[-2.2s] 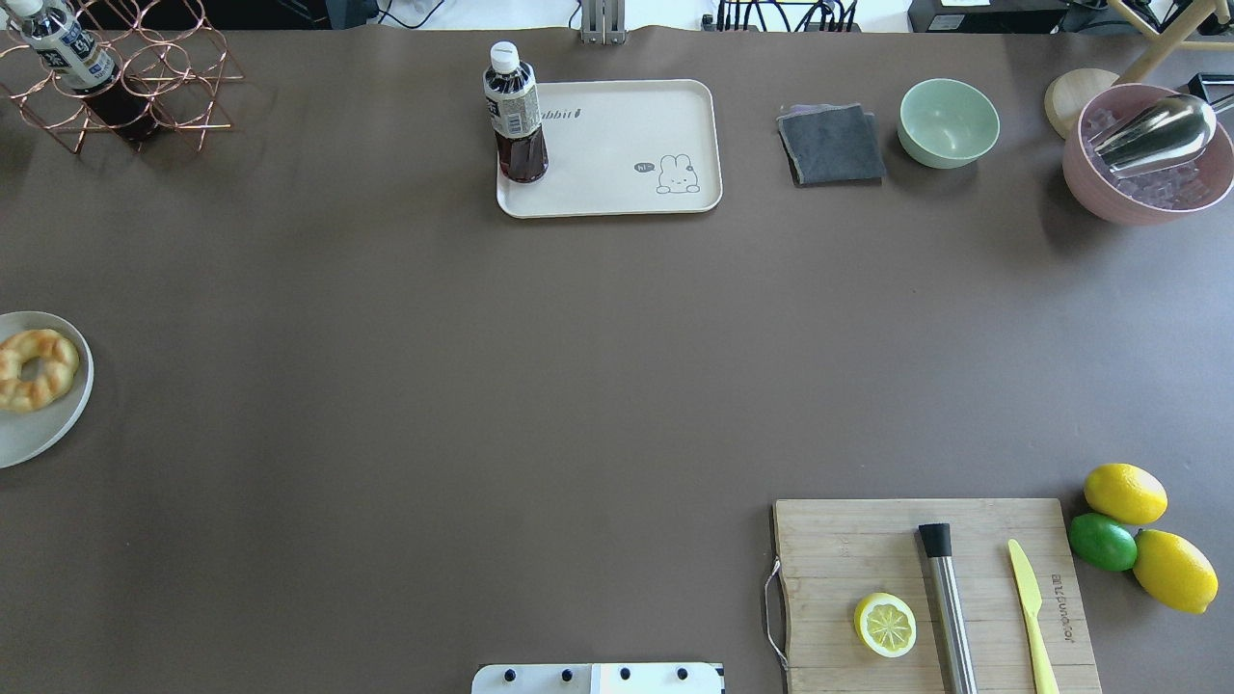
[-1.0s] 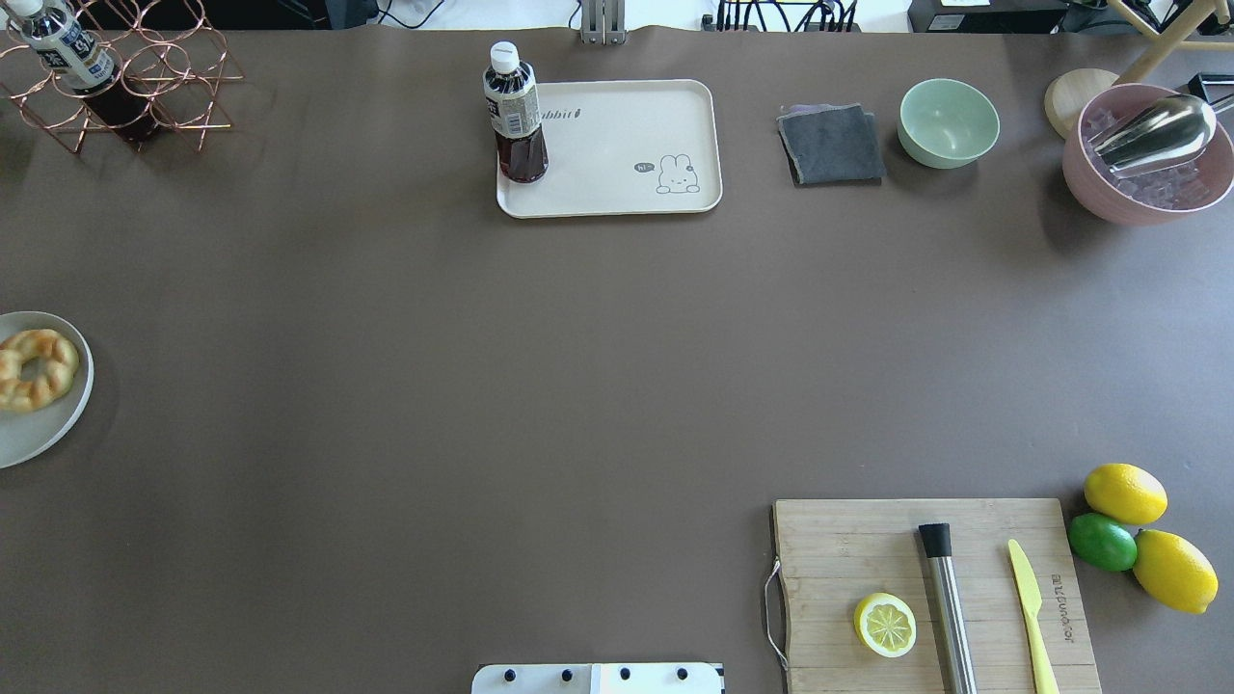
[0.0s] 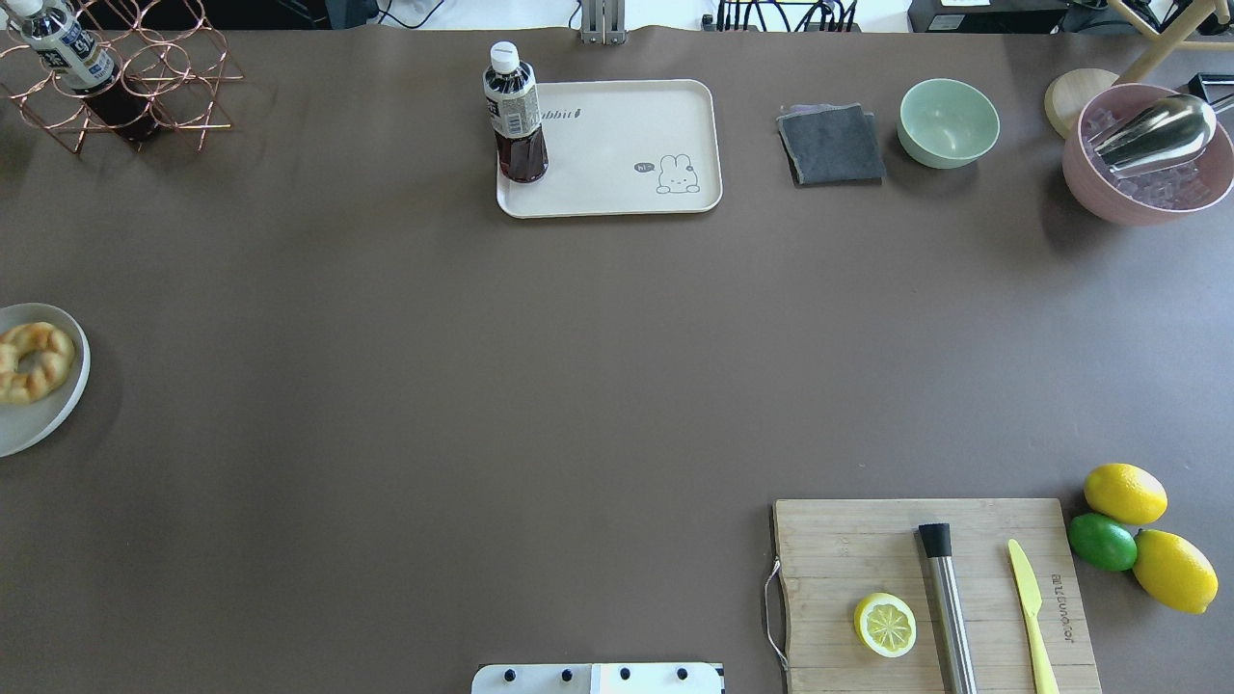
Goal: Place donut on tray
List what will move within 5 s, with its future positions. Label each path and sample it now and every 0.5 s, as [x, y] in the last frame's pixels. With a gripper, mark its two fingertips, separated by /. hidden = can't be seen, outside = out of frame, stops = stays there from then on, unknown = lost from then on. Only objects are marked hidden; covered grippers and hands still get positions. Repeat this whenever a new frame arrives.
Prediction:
white round plate: [2, 380] [7, 379] [60, 353] [192, 281] [383, 244] [467, 260] [550, 275] [577, 282] [575, 286] stops
golden twisted donut: [29, 362] [36, 358] [85, 327] [206, 259] [388, 223] [467, 237] [546, 252] [569, 258] [568, 261] stops
robot's left gripper: outside outside [29, 311]/[32, 311] [166, 265]/[169, 264] [365, 266]/[368, 264] [470, 305]/[473, 304] [486, 310]/[489, 308] [489, 310]/[492, 309] [484, 316]/[487, 314] [475, 322]/[478, 320] [477, 326]/[481, 324]
robot's right gripper: outside outside [1228, 224]/outside [1028, 195]/[1106, 200] [821, 216]/[901, 236] [684, 283]/[765, 308] [639, 325]/[721, 351] [632, 334]/[709, 360] [639, 331]/[705, 353] [648, 327]/[700, 345] [653, 323]/[703, 340]

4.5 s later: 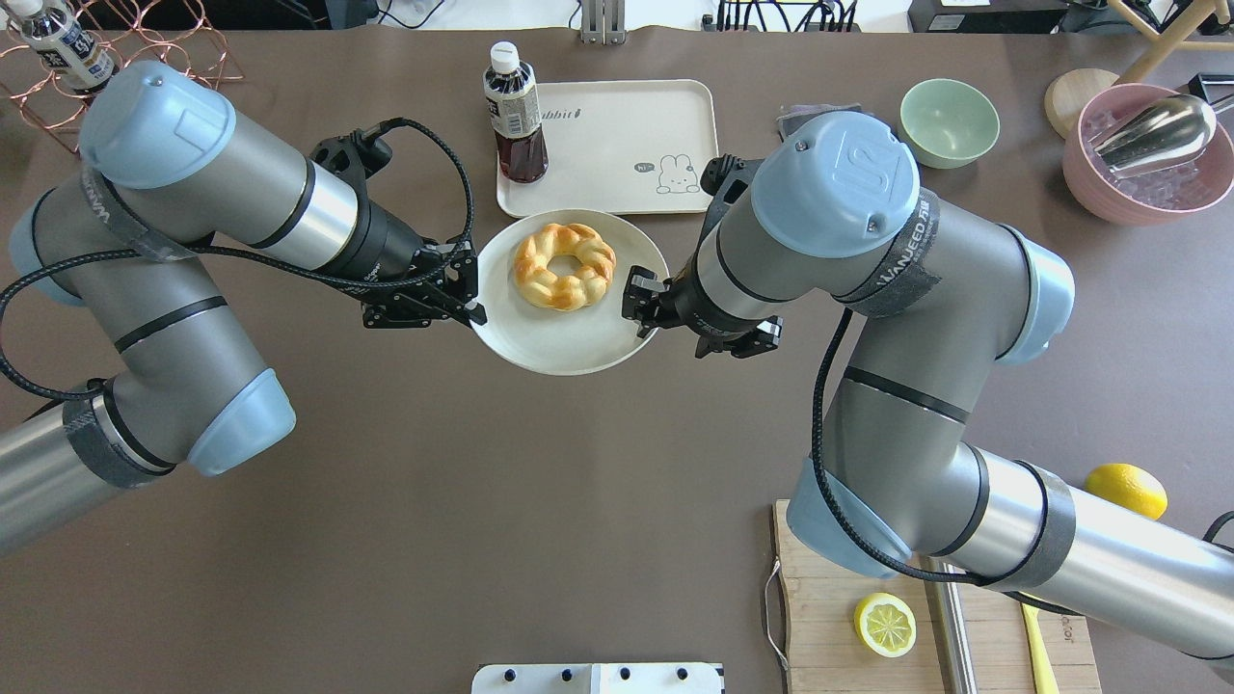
white round plate: [569, 291] [571, 294] [574, 297] [577, 301] [578, 293] [595, 264] [620, 206] [639, 142] [639, 134] [636, 125] [630, 117]
golden twisted donut: [563, 266] [566, 270] [568, 274] [571, 278] [574, 269] [593, 240] [622, 187] [647, 129] [648, 123] [646, 113] [642, 104]
robot's left gripper: [475, 322]/[478, 320] [477, 326]/[481, 324] [481, 327]/[484, 325] [482, 328]/[485, 326] [457, 340]/[502, 313] [402, 314]/[469, 270] [296, 314]/[362, 263] [225, 347]/[291, 295] [188, 357]/[255, 309] [171, 359]/[238, 313] [170, 358]/[237, 313]
robot's right gripper: [648, 327]/[700, 345] [653, 323]/[703, 340] [670, 322]/[683, 327] [676, 317]/[678, 317] [674, 311]/[676, 312] [691, 291]/[693, 292] [717, 227]/[719, 228] [716, 172]/[718, 173] [706, 168]/[707, 169] [694, 160]/[695, 161] [691, 154]/[692, 155]

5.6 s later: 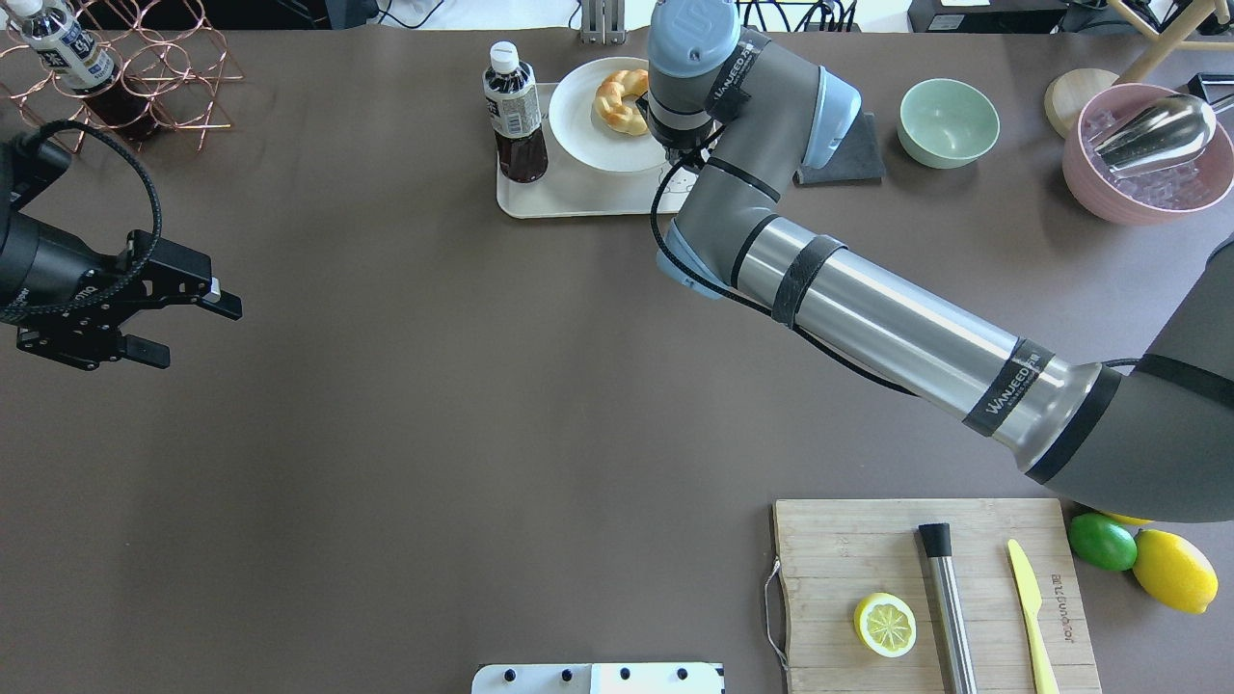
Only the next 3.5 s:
robot's left gripper: [168, 355]/[235, 310] [162, 338]/[228, 291] [141, 327]/[208, 300] [16, 277]/[85, 277] outside outside outside outside
robot's right gripper: [676, 154]/[678, 156] [653, 102]/[691, 142] [709, 100]/[779, 122] [845, 141]/[924, 146] [959, 176]/[1040, 169] [1132, 200]/[1214, 184] outside outside

